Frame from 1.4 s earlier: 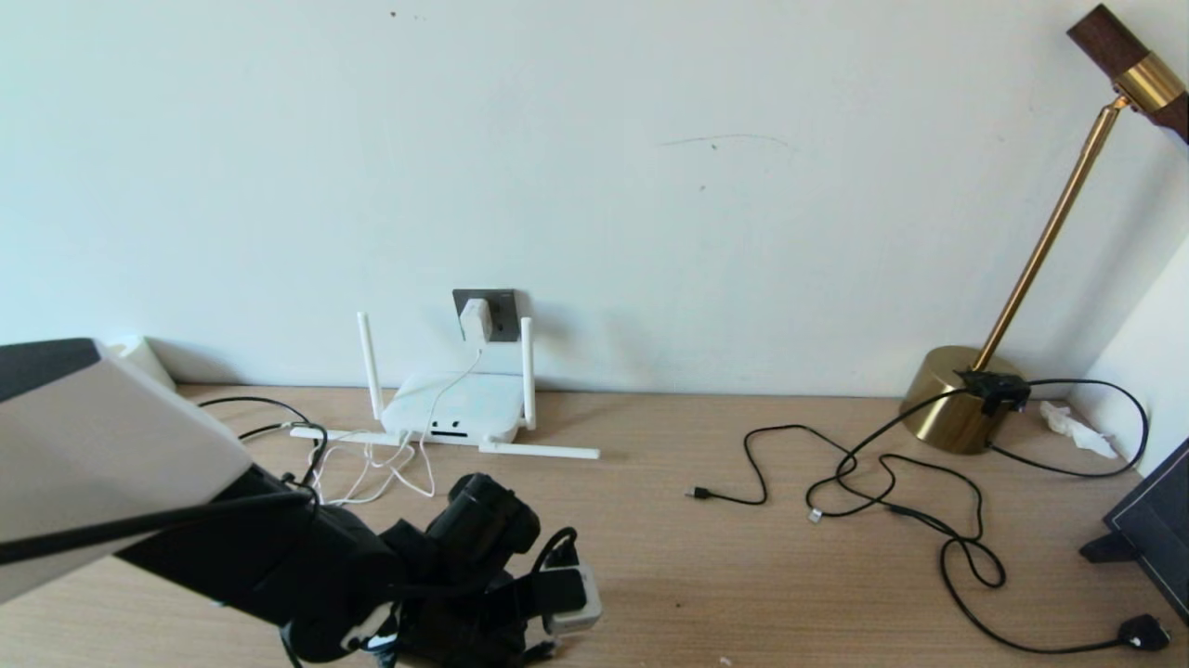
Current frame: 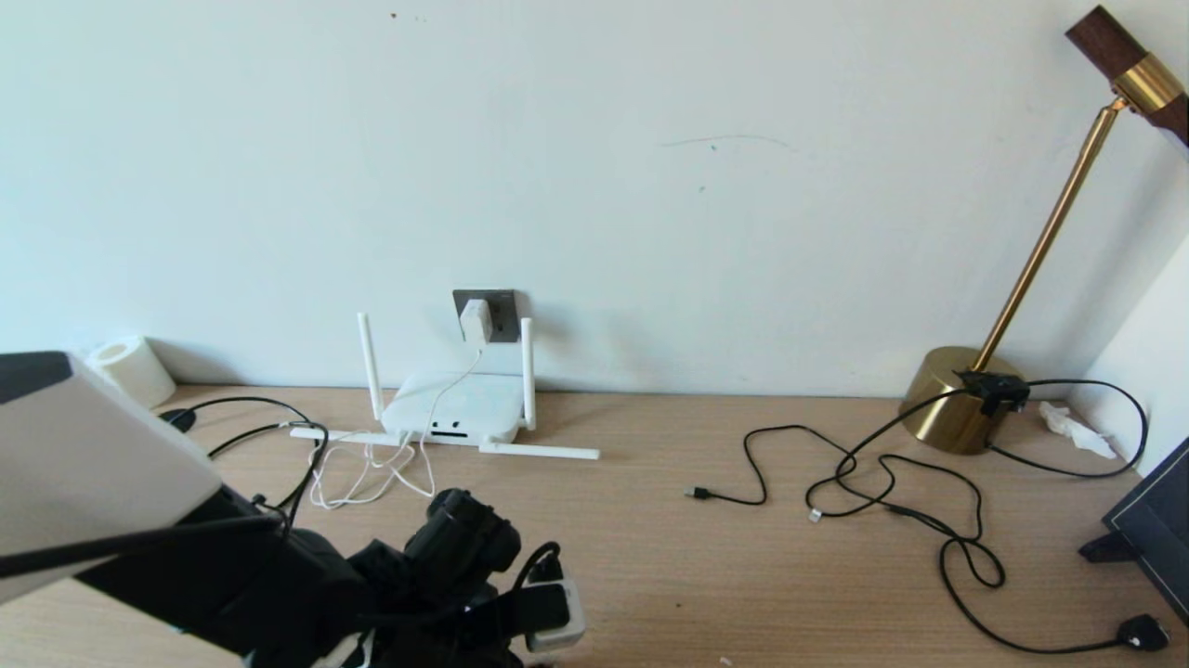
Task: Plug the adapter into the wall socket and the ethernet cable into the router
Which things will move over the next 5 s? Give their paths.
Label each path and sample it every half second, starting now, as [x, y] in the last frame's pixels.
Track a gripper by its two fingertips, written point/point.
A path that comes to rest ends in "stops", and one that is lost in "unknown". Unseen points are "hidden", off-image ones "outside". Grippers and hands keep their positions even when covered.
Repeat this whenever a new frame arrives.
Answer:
black ethernet cable: [292, 505] [315, 493] [338, 481] [375, 473] [445, 469] [529, 445] hidden hidden hidden hidden hidden
robot's left gripper: [495, 665]/outside [503, 509]/[503, 512] [535, 425]/[536, 428] [629, 407]/[629, 411] [678, 410]/[679, 415] [768, 426]/[769, 431] [820, 438]/[821, 443] [845, 433]/[846, 438] [862, 445]/[863, 451] [870, 452]/[871, 457] [875, 457]/[876, 462]
robot's right gripper: outside outside outside outside [1160, 613]/[1157, 607] [1030, 524]/[1007, 520] [937, 447]/[913, 455] [910, 460]/[893, 468] [909, 460]/[892, 469] [898, 471]/[892, 474] [891, 480]/[890, 481]

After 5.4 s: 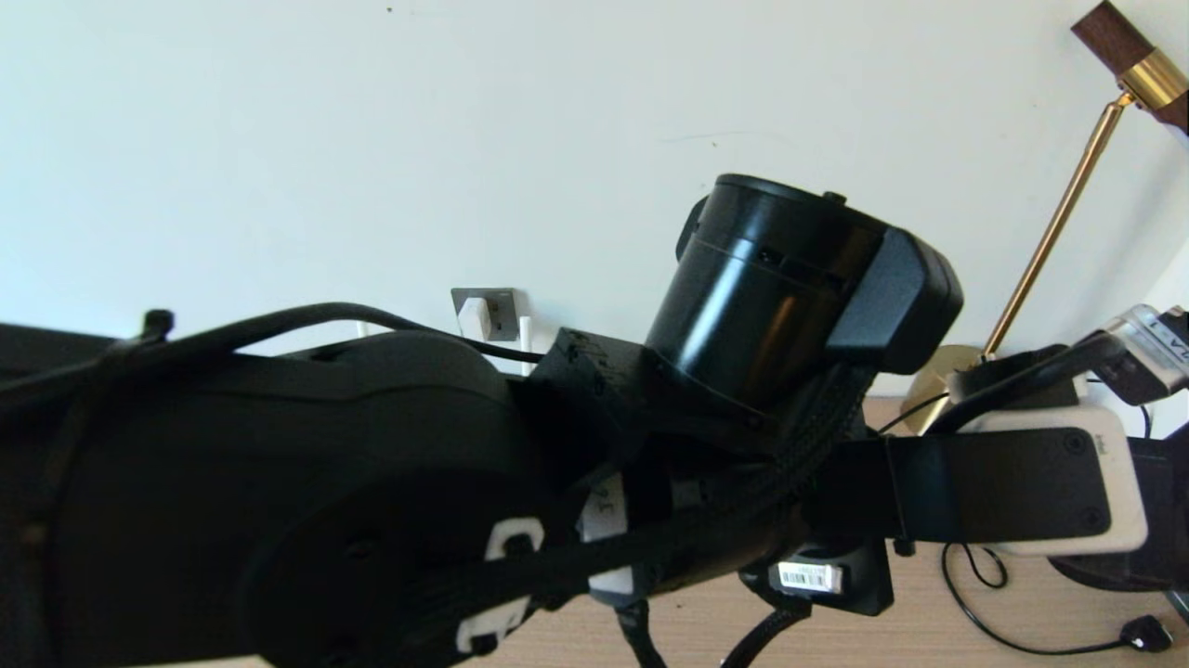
black ethernet cable: hidden hidden hidden [557, 445] [606, 405] [604, 408] stops
robot's left gripper: [872, 432]/[879, 475] [869, 393]/[891, 516] [805, 291]/[841, 428] [752, 275]/[788, 428] [718, 319]/[745, 501] [768, 271]/[798, 449] [789, 253]/[816, 422] [795, 241]/[822, 410] [796, 240]/[823, 411] [801, 239]/[828, 412] [812, 279]/[829, 408]
robot's right gripper: [891, 485]/[889, 486] [892, 462]/[891, 466] [865, 404]/[863, 415] [839, 391]/[837, 405] [827, 348]/[825, 363] [824, 352]/[822, 368] [842, 344]/[839, 360] [845, 347]/[842, 364] [848, 347]/[845, 365] [844, 357]/[841, 373] [842, 356]/[840, 373]

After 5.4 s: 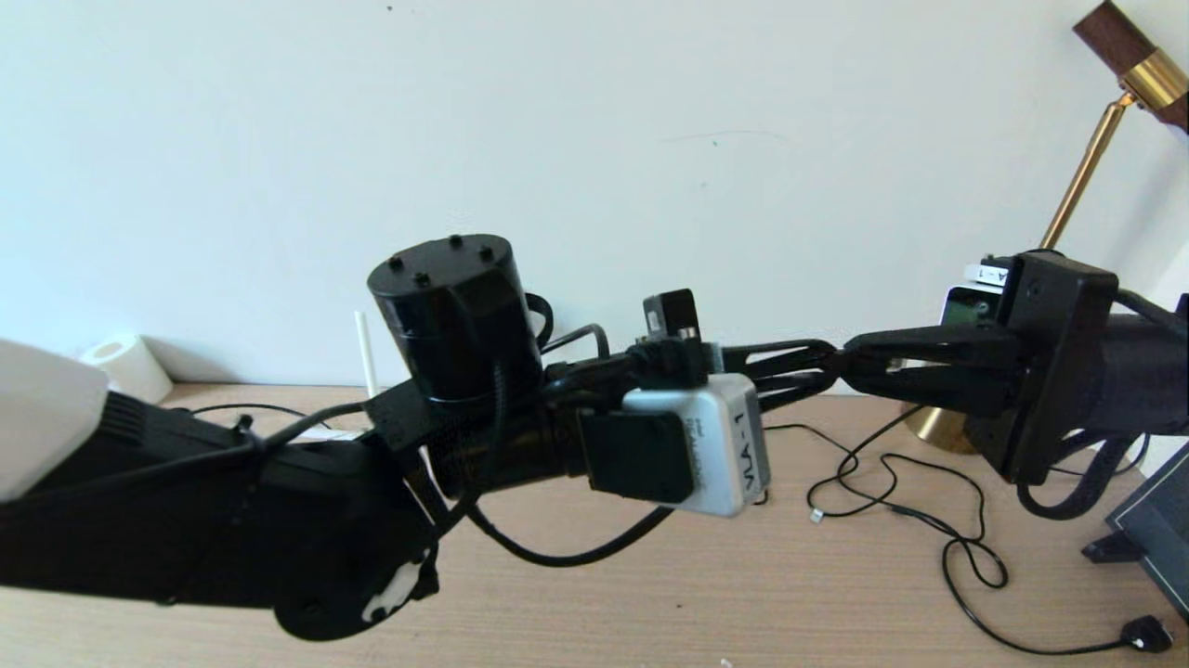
black ethernet cable: [594, 417] [594, 417] [594, 417] [587, 417] [580, 416] [573, 414] [567, 412] stops
robot's left gripper: [825, 343]/[828, 366] [838, 365]/[839, 375] [836, 370]/[837, 380] [811, 369]/[812, 379] [795, 360]/[796, 369] [794, 358]/[795, 368] [793, 358]/[794, 368] [788, 366]/[789, 375] stops
robot's right gripper: [842, 356]/[840, 373] [841, 357]/[839, 374] [849, 322]/[835, 411] [880, 304]/[853, 445] [879, 329]/[859, 426] [861, 381]/[860, 384] [867, 355]/[855, 418] [868, 308]/[846, 436] [861, 316]/[842, 428] [851, 378]/[850, 381] [855, 364]/[848, 404]

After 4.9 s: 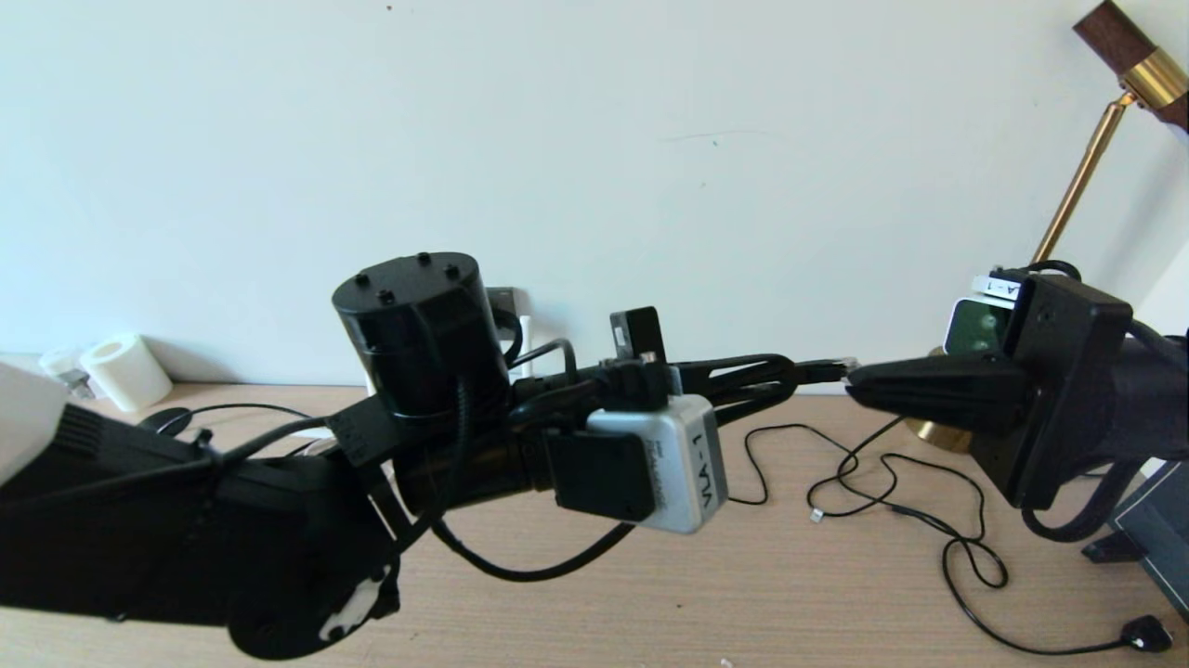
robot's left gripper: [785, 368]/[787, 377] [787, 371]/[788, 380] [790, 369]/[792, 379] [791, 371]/[792, 380] [788, 364]/[791, 382] [785, 308]/[799, 419] [795, 272]/[807, 423] [819, 287]/[826, 460] [828, 290]/[833, 469] [828, 340]/[831, 436] [830, 390]/[830, 400]
robot's right gripper: [852, 379]/[850, 388] [858, 327]/[841, 430] [851, 320]/[834, 428] [840, 370]/[838, 382] [842, 371]/[840, 383] [848, 367]/[846, 380] [849, 367]/[847, 380] [848, 370]/[846, 383] [848, 373]/[846, 386] stops

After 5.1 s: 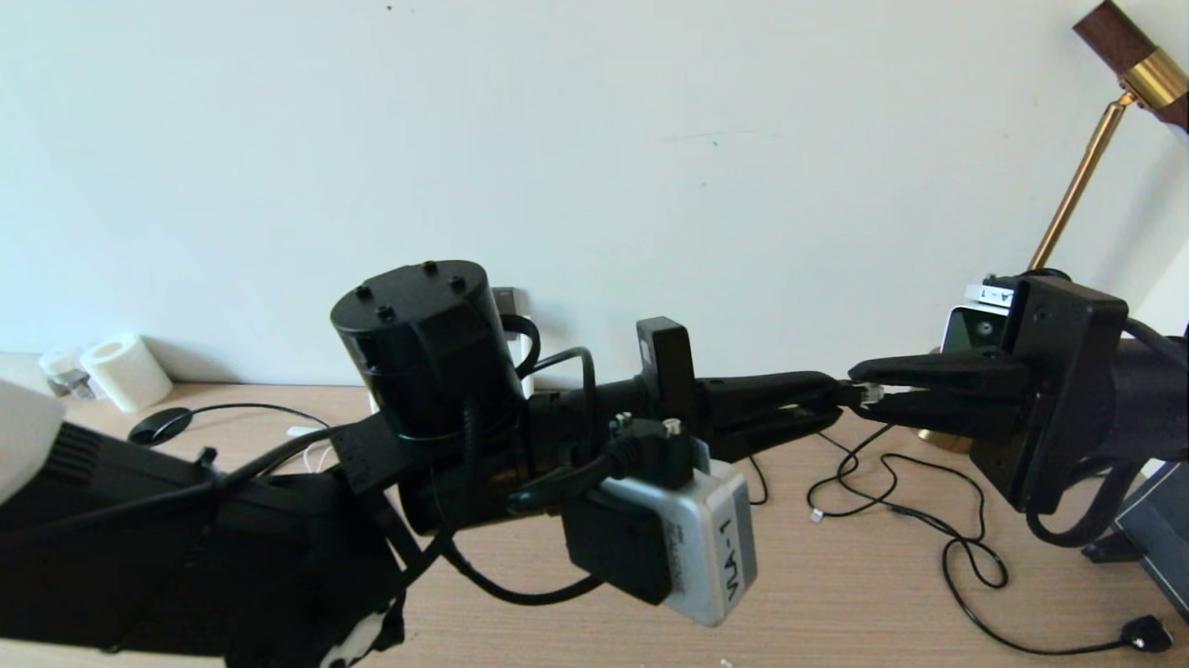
black ethernet cable: [576, 432] [536, 449] [493, 474] [428, 548] [378, 600] [367, 590] [362, 584] [353, 580] [331, 569] stops
robot's left gripper: [829, 390]/[830, 401] [824, 398]/[824, 408] [721, 352]/[726, 361] [593, 363]/[600, 365] [507, 421]/[513, 422] [471, 483]/[477, 484] [457, 502]/[463, 502] [443, 483]/[449, 482] [428, 474]/[434, 473] [428, 462]/[433, 462] [420, 473]/[424, 473]
robot's right gripper: [851, 380]/[849, 393] [860, 344]/[843, 443] [931, 312]/[906, 404] [1043, 410]/[1142, 422] outside outside outside outside stops

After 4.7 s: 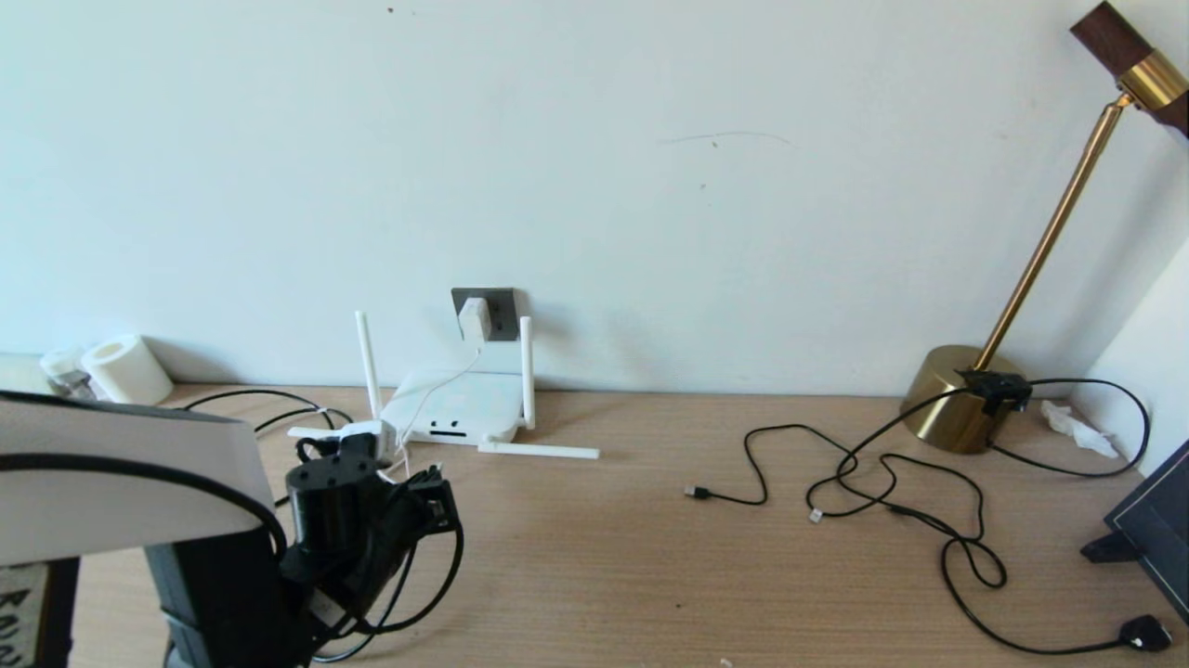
black ethernet cable: [334, 566] [334, 560] [334, 554] [336, 550] [340, 546] [340, 546] [340, 546] [339, 544] stops
robot's left gripper: [422, 470]/[427, 469] [419, 468]/[424, 468] [430, 461]/[435, 460] [434, 456]/[439, 456] [436, 451]/[441, 450] [437, 451]/[442, 451] [442, 453]/[446, 453] [432, 457]/[436, 458] [432, 453]/[437, 454] [436, 446]/[440, 446] [439, 442]/[443, 442]

